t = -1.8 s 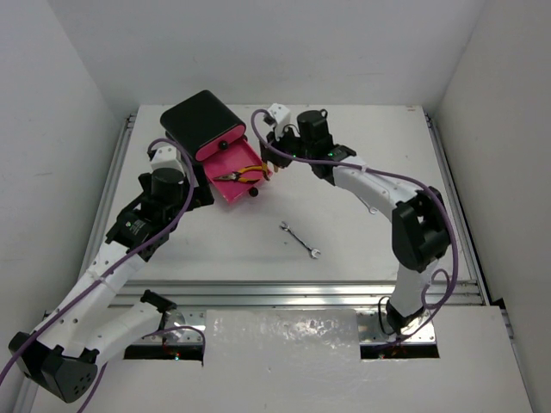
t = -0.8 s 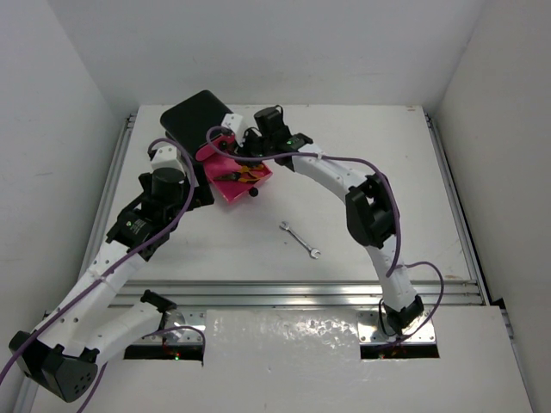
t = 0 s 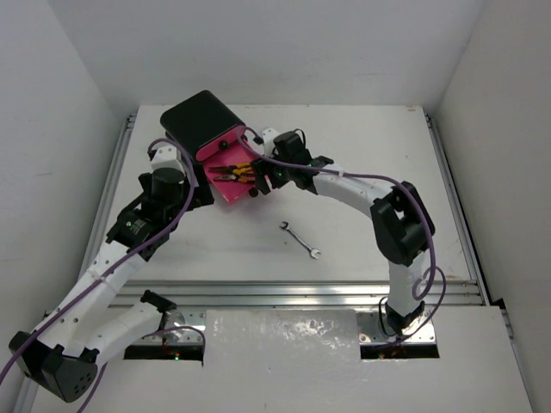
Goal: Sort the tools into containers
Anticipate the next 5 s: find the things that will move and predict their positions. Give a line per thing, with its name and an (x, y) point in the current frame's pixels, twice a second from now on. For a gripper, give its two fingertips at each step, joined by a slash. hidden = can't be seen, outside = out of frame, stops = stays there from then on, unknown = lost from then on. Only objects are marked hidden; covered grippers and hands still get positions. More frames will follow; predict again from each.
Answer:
pink drawer with black knob: (234, 168) (234, 168) (234, 167) (233, 167) (232, 166) (226, 159) (220, 153) (213, 147) (209, 144) (207, 142) (202, 139)
yellow-handled pliers: (232, 169) (232, 169) (232, 168) (232, 168) (232, 166) (227, 159) (222, 154) (216, 150) (214, 147) hidden hidden
yellow-handled pliers: (239, 176) (239, 176) (239, 176) (238, 175) (238, 173) (233, 167) (226, 161) (220, 155) (217, 152) hidden hidden
robot's right gripper: (256, 185)/(271, 175) (254, 196)/(265, 189) (249, 195)/(258, 189) (251, 194)/(252, 193) (250, 190)/(251, 190) (245, 181)/(246, 181) (235, 176)/(241, 173) (225, 169)/(232, 165) (222, 166)/(229, 161) (221, 162)/(228, 159) (218, 156)/(226, 153)

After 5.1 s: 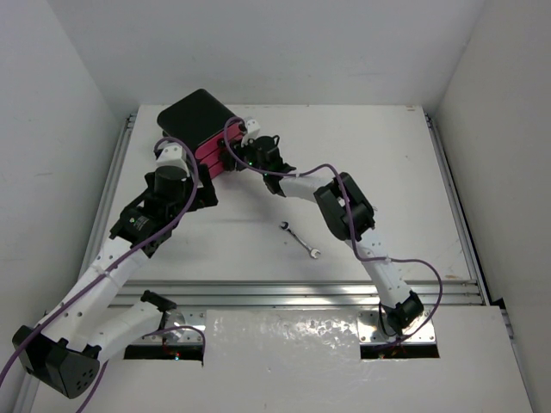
pink drawer with black knob: (207, 149) (207, 149) (207, 149) (207, 149) (208, 150) (227, 167) (231, 171) stops
robot's right gripper: (218, 157)/(226, 153) (226, 172)/(237, 167) (219, 162)/(230, 157) (221, 169)/(231, 165) (223, 168)/(226, 167) (247, 190)/(251, 189) (250, 193)/(266, 185) (288, 213)/(298, 207) (299, 236)/(308, 230) (294, 238)/(302, 232) (295, 242)/(297, 240)

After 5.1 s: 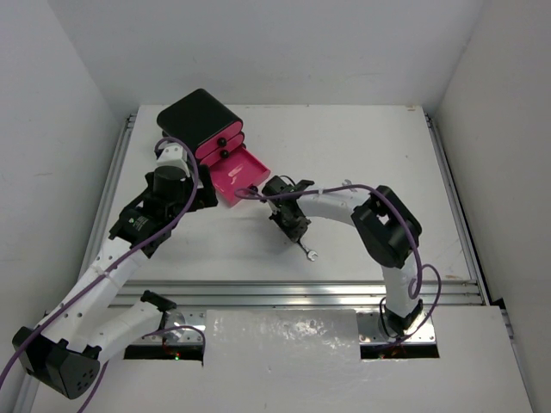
silver open-end wrench: (298, 241) (292, 238) (285, 237) (273, 234) (269, 227) (243, 164) (239, 170) (235, 176) (236, 179) stops
robot's left gripper: (179, 193)/(211, 189) (183, 194)/(215, 190) (238, 217)/(259, 211) (262, 211)/(272, 206) (264, 206)/(264, 206) (235, 131)/(235, 131) (237, 138)/(237, 138) (236, 149)/(236, 149) (228, 156)/(242, 157) (223, 150)/(253, 146) (204, 200)/(234, 199)
robot's right gripper: (295, 240)/(295, 240) (292, 242)/(292, 242) (282, 235)/(282, 235) (269, 233)/(269, 233) (261, 236)/(283, 220) (292, 229)/(319, 215) (304, 239)/(330, 224) (304, 241)/(330, 226) (303, 245)/(329, 229) (321, 203)/(348, 197) (348, 200)/(363, 197)

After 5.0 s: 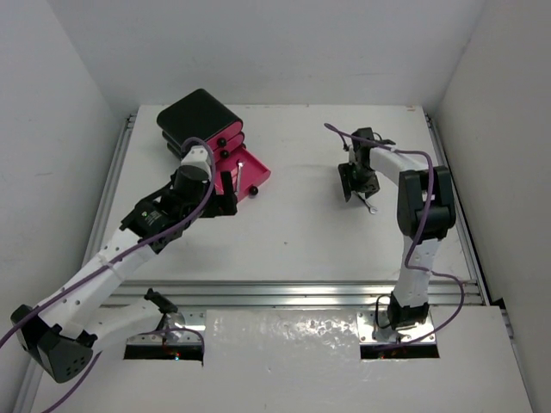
silver open-end wrench: (360, 196) (360, 196) (359, 196) (357, 196) (340, 220) (309, 231) (287, 233) (277, 210) (251, 185) (235, 177) (232, 178)
robot's left gripper: (204, 200)/(234, 199) (210, 210)/(239, 211) (212, 210)/(241, 210) (212, 209)/(241, 210) (224, 216)/(250, 211) (259, 226)/(280, 218) (277, 215)/(288, 210) (280, 200)/(281, 200) (236, 142)/(236, 142) (233, 153)/(240, 154) (215, 144)/(243, 142)
robot's right gripper: (348, 200)/(363, 197) (353, 195)/(363, 194) (350, 195)/(361, 194) (355, 196)/(359, 196) (341, 217)/(341, 217) (309, 235)/(309, 235) (285, 232)/(285, 232) (270, 231)/(291, 225) (295, 228)/(320, 218) (302, 232)/(327, 221) (287, 233)/(311, 223)

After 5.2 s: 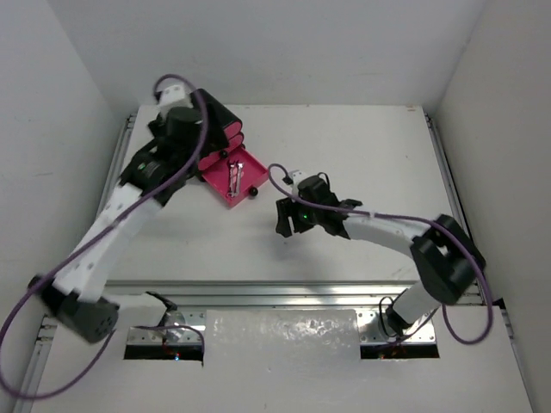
pink drawer with black knob: (233, 174) (232, 173) (228, 171) (224, 168) (222, 166) (219, 162) (212, 156) (211, 154) (211, 154) (211, 154) (207, 150)
silver open-end wrench: (238, 180) (237, 179) (234, 177) (231, 174) (230, 172) (227, 168) (220, 162) hidden hidden hidden hidden
silver open-end wrench: (231, 178) (230, 178) (227, 176) (224, 174) (223, 172) (220, 167) (214, 161) hidden hidden hidden hidden
robot's left gripper: (185, 142)/(217, 131) (147, 200)/(180, 188) (152, 202)/(185, 191) (156, 202)/(188, 192) (159, 201)/(191, 191) (160, 200)/(192, 192) stops
robot's right gripper: (277, 229)/(293, 223) (245, 201)/(255, 197) (244, 198)/(252, 194) (240, 191)/(249, 187) (239, 187)/(244, 184) (236, 181)/(241, 178) (227, 172)/(236, 168) (227, 172)/(237, 169) (241, 169)/(242, 169) (237, 172)/(237, 172) (230, 164)/(230, 164)

